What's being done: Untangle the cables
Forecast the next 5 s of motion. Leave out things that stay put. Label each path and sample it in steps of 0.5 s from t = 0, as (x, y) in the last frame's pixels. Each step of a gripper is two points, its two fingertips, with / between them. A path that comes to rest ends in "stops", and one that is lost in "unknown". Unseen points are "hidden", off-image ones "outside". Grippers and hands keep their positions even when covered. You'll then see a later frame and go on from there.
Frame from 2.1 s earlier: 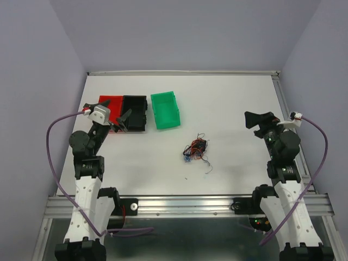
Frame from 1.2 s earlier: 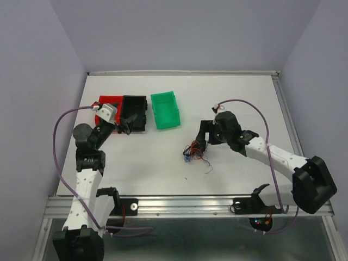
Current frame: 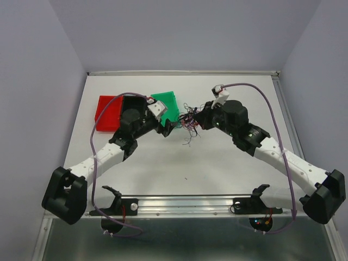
thin black wire: (190, 114) (191, 109) (191, 96) (209, 64) (253, 19) (226, 60) (206, 69) (219, 50) (266, 19) (267, 62) (227, 106)
flat black cable: (190, 119) (193, 122) (193, 111) (207, 86) (240, 57) (223, 86) (206, 92) (205, 92) (215, 105) (209, 162) (197, 160)
red wire: (188, 122) (193, 133) (194, 133) (202, 127) (223, 124) (212, 139) (198, 143) (186, 142) (192, 145) (184, 150) (177, 155)
blue wire: (187, 125) (189, 135) (192, 127) (200, 118) (213, 118) (209, 129) (203, 131) (198, 128) (197, 137) (195, 147) (191, 152)
robot's left gripper: (166, 108)/(177, 121) (181, 108)/(190, 124) (188, 115)/(194, 128) (191, 128)/(191, 128) (195, 141)/(195, 141) (182, 118)/(190, 131) (192, 124)/(199, 138) (204, 126)/(205, 127) (201, 135)/(201, 136) (197, 133)/(197, 134) (189, 133)/(191, 145)
robot's right gripper: (194, 115)/(194, 115) (194, 111)/(194, 111) (194, 98)/(194, 98) (212, 60)/(212, 60) (259, 15)/(259, 15) (231, 74)/(231, 74) (203, 71)/(203, 71) (207, 49)/(207, 49) outside (250, 74)/(250, 74) (230, 100)/(230, 100)

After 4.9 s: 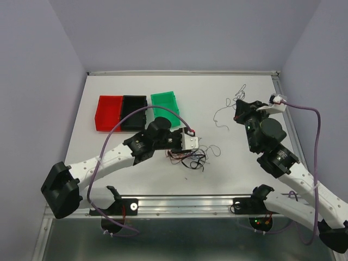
thin black wire: (231, 105) (213, 110) (195, 113) (189, 102) (173, 91) (170, 105) (168, 109) (167, 111) stops
robot's left gripper: (192, 136)/(192, 146) (187, 123)/(191, 134) (183, 112)/(189, 120) (173, 106)/(173, 106) (165, 91)/(165, 91) (160, 102)/(160, 102) (161, 105)/(161, 105) (157, 99)/(161, 101) (152, 95)/(158, 98) (160, 106)/(166, 112) (186, 137)/(189, 146)
robot's right gripper: (237, 99)/(237, 99) (215, 103)/(215, 103) (193, 108)/(193, 108) (192, 102)/(192, 102) (176, 93)/(176, 93) (172, 105)/(172, 105) (170, 108)/(170, 108) (169, 108)/(169, 108) (166, 109)/(170, 108) (183, 105)/(197, 104) (213, 116)/(229, 119)

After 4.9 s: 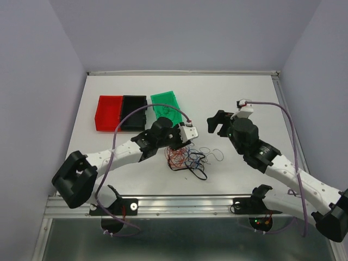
flat black cable: (196, 163) (196, 163) (196, 163) (196, 163) (198, 156) (196, 156) (195, 156) (201, 149) (208, 149) (172, 165) (164, 165)
red wire: (177, 155) (177, 155) (177, 155) (177, 155) (184, 144) (184, 140) (182, 136) (182, 129) (179, 133) (144, 157) (148, 149)
blue wire: (190, 153) (191, 155) (192, 156) (192, 157) (190, 136) (186, 128) (179, 125) (171, 114) (167, 118) (140, 139) (142, 132)
robot's left gripper: (185, 134)/(187, 142) (191, 145)/(193, 155) (192, 142)/(194, 153) (197, 153)/(197, 153) (196, 125)/(196, 125) (196, 107)/(196, 107) (188, 101)/(188, 101) (117, 82)/(117, 82) (98, 89)/(98, 89) (134, 93)/(134, 93) (125, 82)/(125, 82)
robot's right gripper: (209, 118)/(225, 120) (219, 115)/(235, 119) (219, 115)/(235, 119) (221, 114)/(238, 119) (201, 133)/(215, 129) (187, 146)/(194, 136) (195, 135)/(195, 135) (234, 125)/(234, 125) (265, 131)/(265, 131) (203, 131)/(218, 128) (165, 170)/(172, 156)

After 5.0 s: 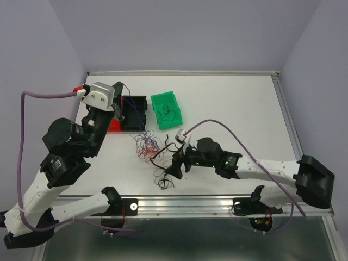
flat black cable: (164, 165) (158, 166) (161, 163) (186, 142) (217, 130) (237, 133) (243, 120) (229, 119) (222, 113) (220, 110) (222, 109)
red wire: (148, 149) (145, 141) (139, 144) (133, 161) (152, 150) (147, 163) (163, 160) (181, 159) stops
blue wire: (142, 132) (136, 126) (130, 130) (125, 135) (125, 132) (149, 146) (181, 149) (194, 156) (191, 154) stops
robot's left gripper: (125, 82)/(125, 82) (117, 80)/(117, 80) (98, 78)/(98, 78) (53, 94)/(53, 94) (39, 113)/(39, 113) (87, 106)/(87, 106) (162, 119)/(162, 119) (186, 135)/(189, 147) (195, 123)/(198, 138) (208, 134)/(211, 146) (212, 139)/(213, 149)
robot's right gripper: (165, 170)/(172, 156) (151, 174)/(163, 160) (166, 169)/(166, 169) (213, 140)/(213, 140) (255, 125)/(255, 125) (281, 114)/(281, 114) (273, 99)/(273, 99) (256, 95)/(256, 95) (233, 90)/(233, 90) (233, 88)/(233, 88) (237, 88)/(237, 88)

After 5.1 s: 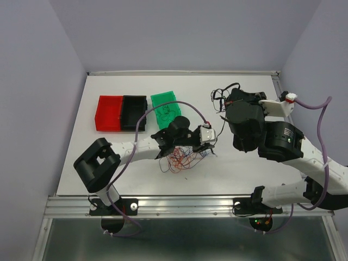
flat black cable: (222, 109) (217, 111) (207, 116) (197, 114) (186, 111) (178, 107) (174, 100) (169, 94) (168, 104) (166, 108) (163, 106)
robot's left gripper: (214, 140)/(215, 146) (212, 135)/(212, 135) (187, 105)/(187, 105) (171, 95)/(171, 95) (168, 94)/(168, 94) (160, 95)/(160, 95) (162, 95)/(162, 95) (163, 94)/(163, 94) (164, 98)/(164, 98) (162, 105)/(164, 105) (155, 94)/(160, 95)
robot's right gripper: (237, 88)/(237, 88) (232, 94)/(232, 94) (224, 119)/(224, 119) (216, 128)/(216, 128) (201, 115)/(201, 115) (198, 112)/(198, 112) (189, 94)/(189, 94) (173, 86)/(173, 86) (171, 99)/(171, 99) (170, 105)/(170, 105) (169, 99)/(169, 99)

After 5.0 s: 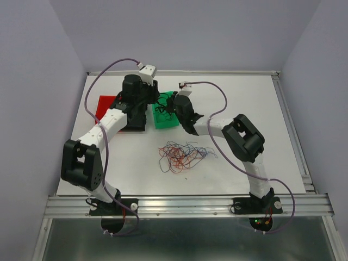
red wire: (179, 158) (179, 158) (179, 158) (179, 158) (179, 158) (179, 158) (178, 159) (177, 159) (186, 159) (199, 155) (198, 154)
blue wire: (189, 152) (189, 152) (189, 152) (189, 152) (189, 152) (189, 152) (188, 153) (185, 155) (190, 152) (202, 146) (203, 147)
robot's left gripper: (154, 92)/(160, 94) (152, 92)/(158, 94) (151, 92)/(157, 94) (151, 94)/(157, 97) (159, 107)/(164, 110) (164, 110)/(168, 113) (159, 102)/(168, 110) (169, 111)/(176, 121) (173, 116)/(179, 126) (177, 120)/(182, 134) (179, 129)/(183, 144)
robot's right gripper: (168, 99)/(168, 99) (166, 99)/(166, 99) (163, 96)/(169, 96) (164, 97)/(171, 97) (192, 98)/(199, 99) (200, 116)/(210, 116) (191, 145)/(206, 142) (185, 152)/(197, 147) (192, 142)/(192, 142) (207, 132)/(207, 132) (206, 118)/(206, 118)

